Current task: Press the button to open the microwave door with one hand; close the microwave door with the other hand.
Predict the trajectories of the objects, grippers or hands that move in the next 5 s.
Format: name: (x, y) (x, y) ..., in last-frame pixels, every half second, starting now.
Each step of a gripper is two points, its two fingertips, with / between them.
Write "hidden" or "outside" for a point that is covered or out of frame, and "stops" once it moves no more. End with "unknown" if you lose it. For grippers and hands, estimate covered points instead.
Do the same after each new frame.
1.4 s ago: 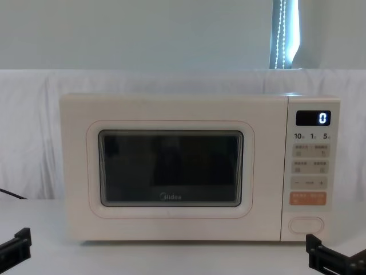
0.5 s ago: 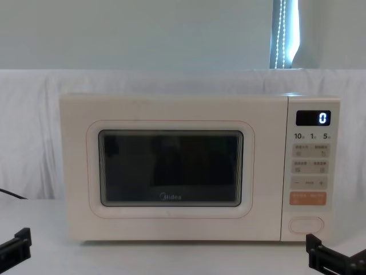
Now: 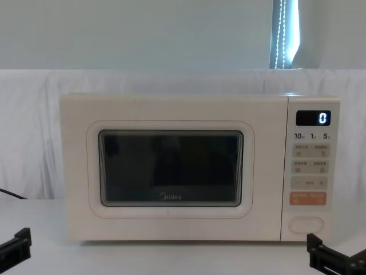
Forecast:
right gripper: (312, 242)/(365, 241) (323, 240)/(359, 239) (335, 239)/(352, 238) (342, 238)/(348, 237) (342, 238)/(348, 237) (342, 238)/(348, 237) (340, 231)/(346, 230) (330, 223)/(336, 223) (322, 221)/(327, 221) (317, 222)/(322, 222) (314, 224)/(319, 224)

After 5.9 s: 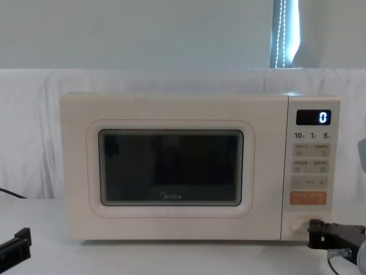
microwave door: (174, 168) (174, 168) (174, 168) (174, 168) (173, 168) (169, 178) (149, 195) (112, 199) stops
right gripper: (312, 226)/(317, 226) (311, 225)/(316, 225) (310, 224)/(314, 224) (308, 224)/(313, 224) (305, 223)/(309, 223) (302, 222)/(307, 222) (302, 222)/(307, 222) (312, 221)/(317, 221) (326, 226)/(331, 226) (342, 229)/(348, 229) (356, 231)/(361, 231)

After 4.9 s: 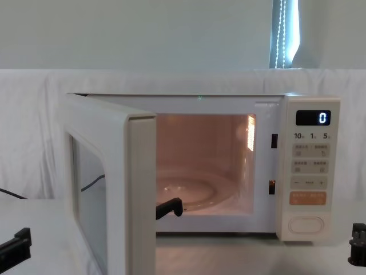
left gripper: (26, 236)/(0, 236) (26, 236)/(0, 236) (26, 236)/(0, 236) (26, 236)/(0, 236) (26, 236)/(0, 236) (23, 236)/(0, 236) (14, 235)/(0, 235) outside outside outside (19, 160)/(13, 159)
right gripper: (356, 231)/(361, 231) (356, 231)/(361, 231) (343, 230)/(365, 230) (332, 231)/(365, 231) stops

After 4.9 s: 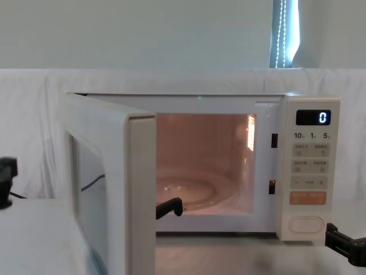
microwave door: (109, 199) (109, 199) (124, 198) (140, 196) (156, 192) (169, 185) (177, 179) (177, 175) (177, 172) stops
left gripper: (13, 167)/(7, 166) (41, 135)/(35, 134) (72, 130)/(66, 129) (103, 125)/(98, 124) (131, 119)/(126, 118) (152, 115)/(147, 114) (169, 116)/(164, 115) (179, 114)/(174, 113) (186, 110)/(182, 109) (190, 111)/(186, 110) (192, 111)/(187, 110)

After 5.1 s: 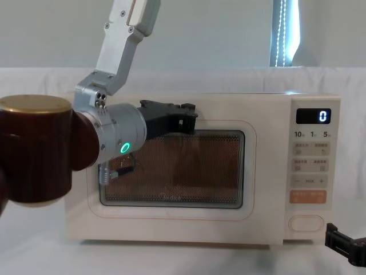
left gripper: (192, 111)/(188, 110) (196, 110)/(192, 109) (197, 110)/(192, 109) (198, 111)/(193, 109) (197, 111)/(192, 110) (182, 120)/(177, 119) (145, 147)/(140, 146) (99, 189)/(94, 188) (56, 227)/(51, 225) (51, 231)/(46, 230) (54, 228)/(48, 227)

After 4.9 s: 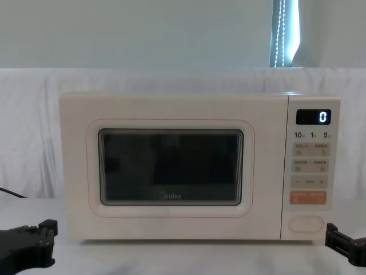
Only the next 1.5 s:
left gripper: (54, 228)/(49, 227) (57, 228)/(46, 226) (70, 229)/(37, 224) (79, 230)/(27, 223)

